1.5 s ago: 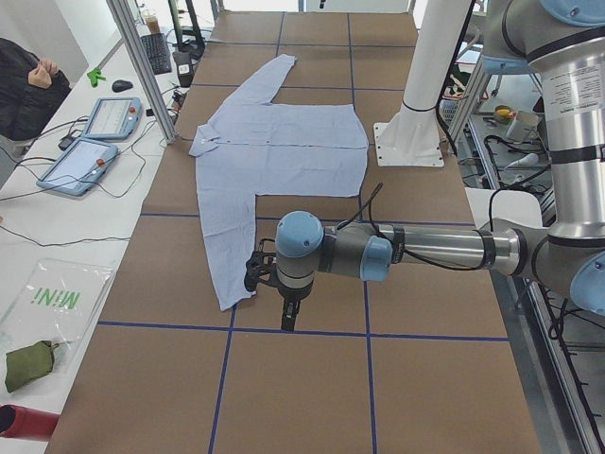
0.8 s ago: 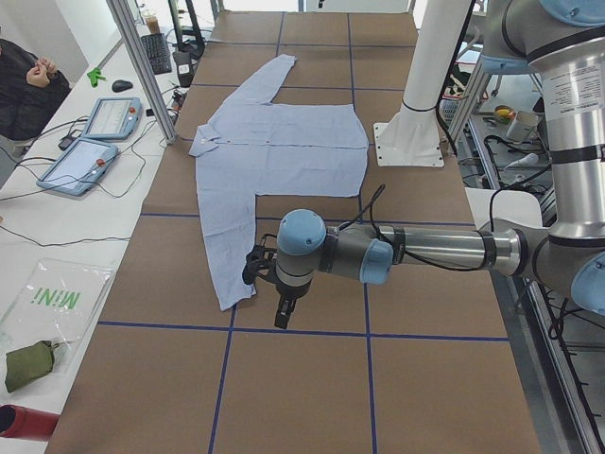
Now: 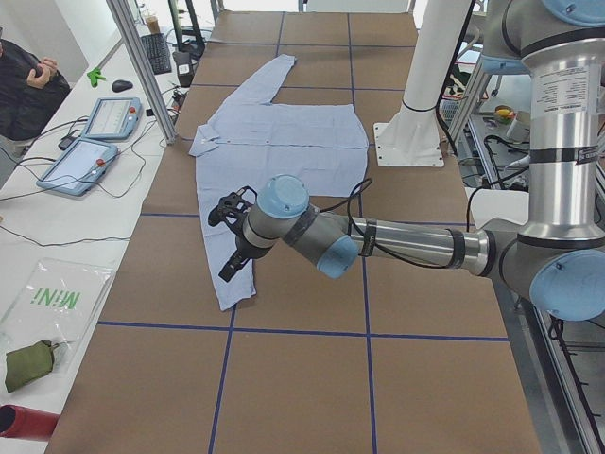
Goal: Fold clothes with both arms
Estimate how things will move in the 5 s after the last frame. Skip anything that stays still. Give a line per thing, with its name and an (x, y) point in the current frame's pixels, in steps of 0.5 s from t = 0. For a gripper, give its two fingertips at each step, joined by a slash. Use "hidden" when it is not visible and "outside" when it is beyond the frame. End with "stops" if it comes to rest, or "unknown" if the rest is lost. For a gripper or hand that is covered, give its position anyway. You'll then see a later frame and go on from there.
robot's left gripper: (228, 276)/(250, 251) (218, 269)/(242, 246) stops
robot's right gripper: (305, 5)/outside (299, 9)/(297, 2) (292, 32)/(293, 25) (291, 48)/(295, 41) (292, 55)/(296, 49) (291, 59)/(294, 54) (290, 62)/(293, 57) (292, 61)/(294, 57) (293, 60)/(293, 59) (289, 59)/(289, 59) (267, 65)/(267, 64)

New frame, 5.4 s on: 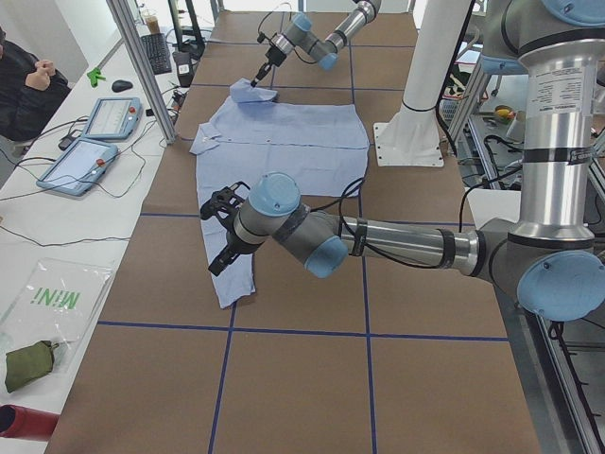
robot's left gripper: (217, 269)/(242, 246) (217, 270)/(241, 246) (218, 271)/(242, 247) (218, 271)/(242, 247) (215, 270)/(239, 247) (222, 276)/(246, 255) (229, 285)/(250, 262) (236, 289)/(250, 264) (238, 299)/(248, 274) (242, 297)/(248, 275) (244, 298)/(249, 279)
robot's right gripper: (252, 89)/(252, 89) (246, 116)/(246, 116) (250, 131)/(250, 130) (252, 137)/(257, 126) (245, 122)/(252, 109) (252, 67)/(254, 56) (263, 27)/(260, 17) (272, 17)/(268, 8) stops

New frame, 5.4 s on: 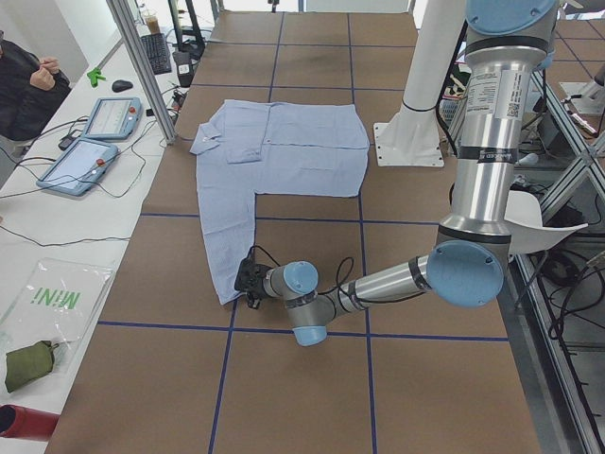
light blue shirt: (269, 168) (270, 164) (271, 161) (273, 156) (276, 153) (278, 149) stops
robot's left gripper: (245, 293)/(247, 285) (251, 265)/(251, 264) (243, 218)/(243, 217) (232, 170)/(232, 170) (240, 127)/(241, 127) (253, 107)/(253, 107) (262, 102)/(262, 102) (271, 104)/(275, 95) (276, 110)/(284, 93) (287, 124)/(299, 108) (299, 155)/(308, 136)
robot's right gripper: (273, 14)/(270, 6) (273, 14)/(270, 6) (273, 15)/(270, 6) (274, 15)/(270, 7) (275, 15)/(271, 7) (275, 15)/(271, 7) (275, 15)/(271, 7) (275, 15)/(271, 7) (274, 14)/(273, 6) (289, 25)/(289, 20) (311, 47)/(312, 41)

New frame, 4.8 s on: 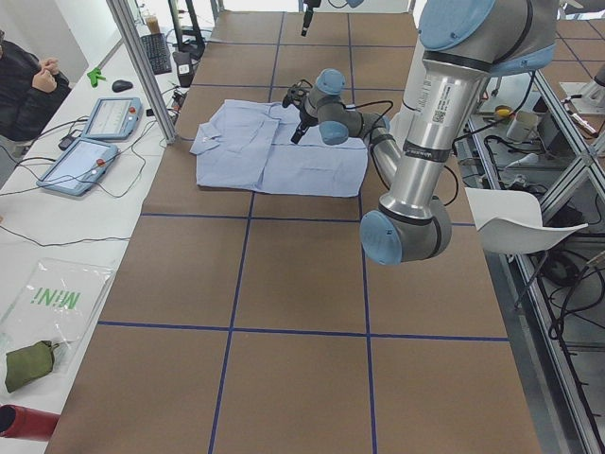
robot's left gripper: (294, 143)/(306, 126) (311, 174)/(317, 153) (334, 187)/(336, 166) (348, 194)/(347, 179) (351, 196)/(351, 184) (353, 197)/(353, 186) (354, 197)/(353, 189) (354, 197)/(354, 190) (354, 196)/(354, 192) (354, 190)/(354, 190) (354, 184)/(354, 184)
robot's right gripper: (303, 38)/(304, 32) (323, 65)/(325, 58) (330, 74)/(332, 66) (331, 75)/(332, 67) (331, 75)/(332, 68) (331, 75)/(332, 68) (331, 75)/(332, 68) (331, 75)/(333, 68) (332, 76)/(333, 69) (337, 81)/(339, 74) (345, 97)/(348, 90)

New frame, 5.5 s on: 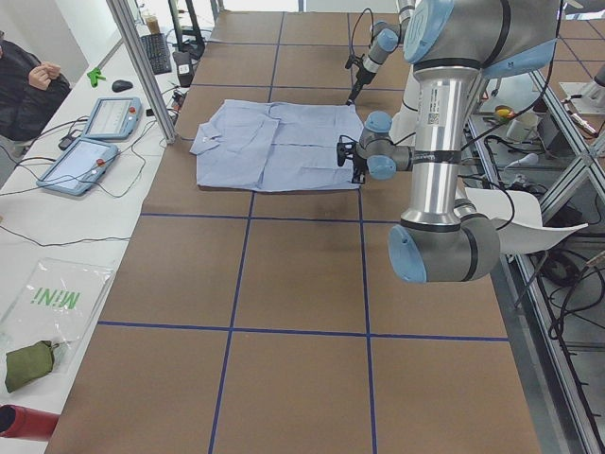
light blue shirt: (280, 146) (280, 146) (280, 146) (280, 146) (280, 146) (280, 146) (280, 145) (287, 138) (294, 132) (285, 137) (276, 142)
robot's left gripper: (354, 182)/(354, 182) (354, 182)/(354, 181) (354, 181)/(354, 180) (354, 180)/(354, 180) (354, 180)/(354, 180) (354, 180)/(354, 180) (355, 178)/(355, 178) (362, 154)/(362, 154) (377, 118)/(377, 118) (349, 124)/(349, 124) (296, 128)/(296, 128)
robot's right gripper: (348, 105)/(351, 99) (349, 105)/(350, 101) (349, 105)/(350, 101) (349, 107)/(351, 102) (350, 108)/(351, 104) (351, 108)/(351, 105) (350, 106)/(350, 106) (353, 83)/(353, 83) (356, 56)/(356, 56) (336, 53)/(336, 53) (302, 61)/(302, 61)

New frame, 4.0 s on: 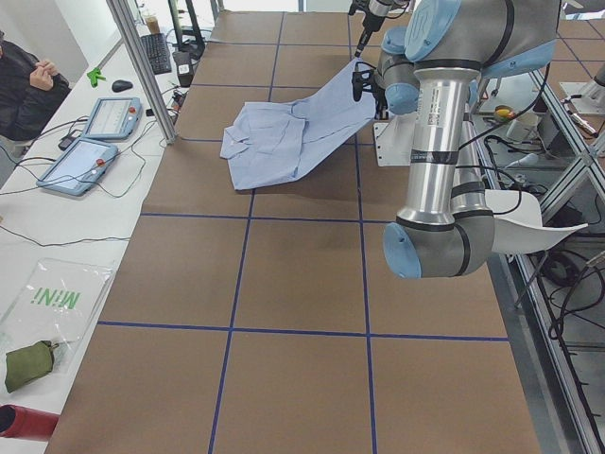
light blue shirt: (294, 131) (285, 137) (276, 142) (271, 144) stops
robot's left gripper: (377, 118)/(377, 118) (349, 124)/(349, 124) (297, 128)/(297, 128) (254, 137)/(254, 137) (234, 163)/(234, 163) (229, 176)/(229, 176) (229, 173)/(232, 168) (254, 172)/(264, 154) (284, 180)/(292, 162) (296, 190)/(303, 172) (300, 190)/(304, 177)
robot's right gripper: (356, 56)/(356, 56) (337, 53)/(337, 53) (302, 61)/(303, 61) (273, 68)/(273, 68) (253, 88)/(253, 88) (249, 94)/(249, 94) (244, 94)/(246, 90) (246, 86)/(251, 75) stops

